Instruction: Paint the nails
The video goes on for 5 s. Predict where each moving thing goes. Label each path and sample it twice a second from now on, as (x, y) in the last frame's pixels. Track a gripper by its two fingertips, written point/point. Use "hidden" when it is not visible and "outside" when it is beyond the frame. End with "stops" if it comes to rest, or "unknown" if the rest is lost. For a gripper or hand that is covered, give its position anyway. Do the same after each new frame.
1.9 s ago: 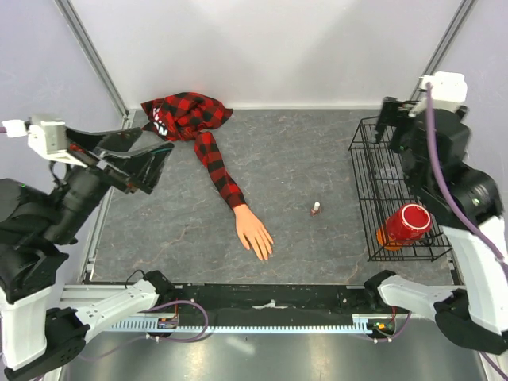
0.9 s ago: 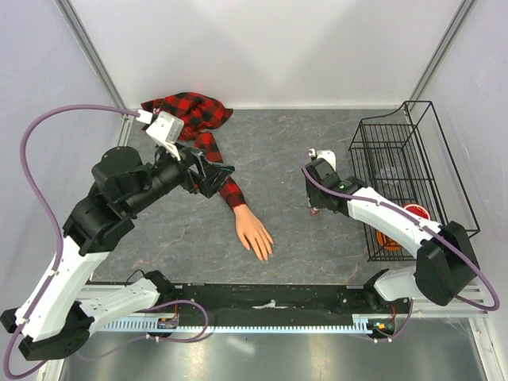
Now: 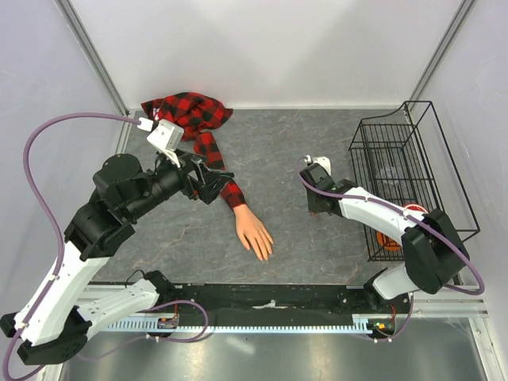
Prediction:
nail polish bottle: (315, 211) (297, 214) (272, 235) (274, 243) (270, 239) (268, 236) (270, 236) (263, 208) (256, 195) (249, 187) (248, 189)
white cap with brush: hidden hidden (279, 227) (281, 235) (278, 231) (276, 228) (277, 227) (268, 198) (259, 186) hidden hidden
robot's left gripper: (210, 159)/(233, 173) (229, 172)/(247, 190) (249, 215)/(248, 243) (266, 226)/(258, 246) (272, 234)/(262, 249) (273, 237)/(265, 249) (271, 242)/(271, 242) (265, 208)/(266, 210) (257, 196)/(259, 198) (254, 187)/(256, 189) (252, 186)/(254, 188)
robot's right gripper: (316, 205)/(321, 205) (296, 197)/(296, 197) (282, 227)/(282, 227) (285, 230)/(285, 230) (281, 227)/(281, 227) (278, 223)/(278, 223) (278, 224)/(278, 224) (275, 186)/(290, 175) (277, 168)/(297, 164) (251, 174)/(262, 171) (253, 176)/(253, 176)

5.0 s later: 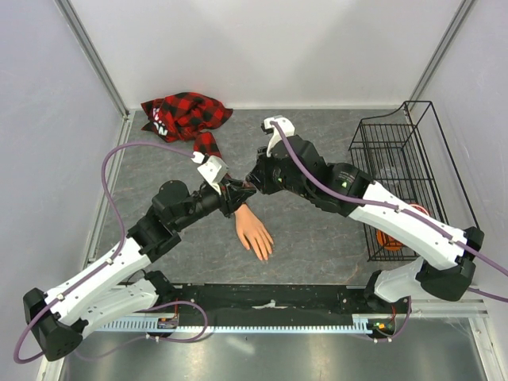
nail polish bottle: (248, 187) (254, 220) (243, 200) (231, 185) (227, 189) (233, 239) (228, 225) (222, 201) (219, 188) (231, 216) (232, 216)
white cap with brush: hidden (258, 210) (245, 190) (234, 175) (231, 178) (232, 228) hidden hidden hidden hidden (230, 204)
robot's left gripper: (253, 186)/(255, 188) (258, 223)/(258, 226) (248, 207)/(248, 210) (235, 184)/(237, 187) (233, 187)/(235, 189) (240, 240)/(239, 244) (236, 199)/(237, 202) (226, 184)/(229, 186) (226, 185)/(229, 187) (243, 214)/(244, 217) (241, 214)/(241, 218)
robot's right gripper: (252, 176)/(254, 175) (252, 214)/(252, 214) (246, 210)/(253, 189) (237, 171)/(249, 164) (232, 177)/(234, 175) (232, 231)/(232, 231) (228, 213)/(236, 190) (223, 178)/(238, 171) (219, 175)/(231, 170) (231, 203)/(231, 202) (230, 222)/(232, 202)

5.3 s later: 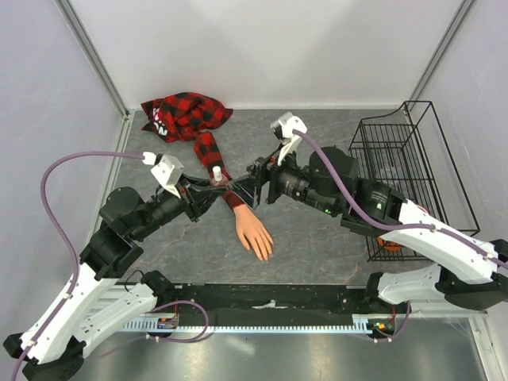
nail polish bottle: (219, 182) (216, 181) (223, 198) (236, 225) (226, 193) (212, 184) (222, 195) (238, 217) (236, 213) (231, 202) (227, 195)
white cap with brush: (217, 171) (217, 170) (224, 186) (235, 213) (224, 182) (212, 174) (220, 184) (236, 205) (234, 202) (230, 191) (228, 183)
robot's left gripper: (224, 184)/(226, 186) (224, 182)/(226, 185) (232, 196)/(233, 199) (243, 230)/(242, 234) (224, 186)/(226, 189) (220, 185)/(222, 187) (226, 191)/(228, 193) (243, 243)/(241, 247) (240, 211)/(241, 215) (237, 197)/(239, 200) (234, 198)/(235, 201)
robot's right gripper: (229, 183)/(248, 168) (212, 177)/(231, 168) (227, 182)/(227, 182) (233, 230)/(232, 219) (229, 197)/(244, 173) (206, 184)/(221, 171) (217, 178)/(218, 178) (235, 235)/(235, 235) (247, 220)/(261, 189) (230, 183)/(246, 168) (223, 189)/(229, 183)

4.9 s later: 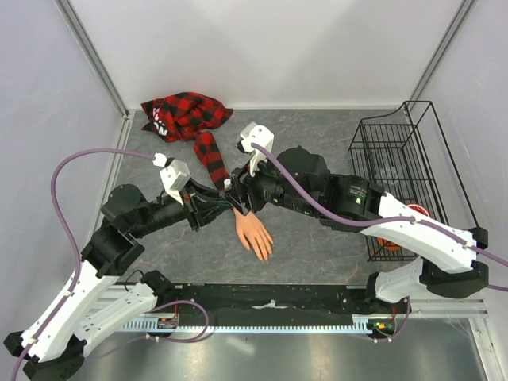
nail polish bottle: (227, 194) (228, 202) (230, 213) (225, 199) (225, 202) (227, 206) (229, 203) (229, 200) (228, 196) (228, 195) (232, 216)
white cap with brush: (228, 183) (228, 190) (229, 202) (226, 189) (225, 191) (226, 196) (229, 194) (229, 189) (229, 185) (229, 183) (232, 205)
robot's left gripper: (234, 197)/(235, 200) (236, 207)/(237, 211) (236, 230)/(235, 234) (229, 195)/(231, 199) (227, 197)/(228, 200) (237, 238)/(236, 242) (232, 207)/(234, 210) (230, 196)/(231, 199) (230, 194)/(232, 197) (231, 195)/(233, 198) (237, 227)/(237, 231)
robot's right gripper: (222, 193)/(234, 180) (226, 196)/(226, 196) (227, 242)/(224, 220) (225, 202)/(245, 175) (221, 187)/(227, 181) (231, 229)/(231, 229) (232, 214)/(238, 193) (234, 177)/(251, 163) (227, 180)/(244, 169) (228, 181)/(233, 178) (235, 215)/(235, 215)

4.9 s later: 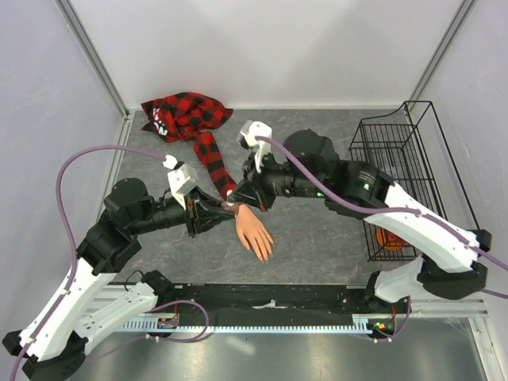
nail polish bottle: (230, 206) (236, 239) (229, 196) (224, 191) (224, 191) (231, 212) (237, 232) (238, 225) (237, 219) stops
white cap with brush: (230, 195) (236, 229) (229, 186) (223, 181) (226, 180) (234, 201) (241, 223) (242, 216) (241, 208) stops
robot's left gripper: (233, 210)/(234, 213) (239, 241)/(238, 245) (233, 196)/(234, 200) (228, 191)/(230, 194) (229, 192)/(231, 195) (232, 201)/(234, 205) (241, 245)/(240, 249) (241, 226)/(241, 230) (238, 219)/(239, 222) stops
robot's right gripper: (231, 195)/(231, 195) (236, 228)/(236, 227) (240, 206)/(256, 184) (229, 178)/(243, 166) (227, 186)/(241, 173) (229, 189)/(229, 189) (243, 235)/(243, 235) (240, 217)/(240, 217) (241, 207)/(241, 207) stops

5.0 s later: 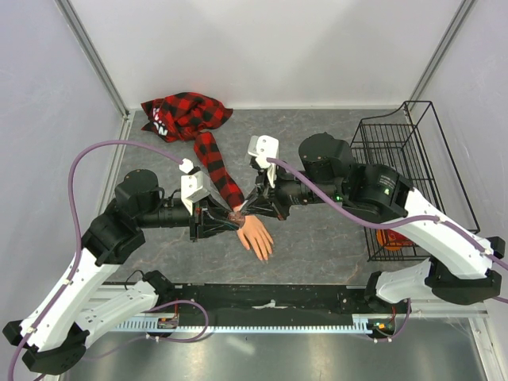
nail polish bottle: (237, 218) (237, 218) (237, 218) (234, 215) (230, 207) (235, 183) (243, 181) (250, 186) stops
white cap with brush: (244, 206) (245, 204) (247, 202) (254, 196) (268, 188) hidden hidden hidden (278, 238) stops
robot's left gripper: (238, 220)/(239, 224) (238, 220)/(239, 224) (238, 220)/(239, 224) (238, 220)/(239, 224) (233, 211)/(234, 215) (232, 181)/(235, 184) (246, 185)/(248, 187) (254, 188)/(257, 190) stops
robot's right gripper: (244, 205)/(244, 205) (246, 204)/(246, 204) (247, 202)/(247, 202) (249, 202)/(249, 202) (265, 185)/(265, 185) (287, 221)/(287, 221) (283, 231)/(283, 231) (281, 234)/(281, 234) (279, 236)/(279, 236) stops

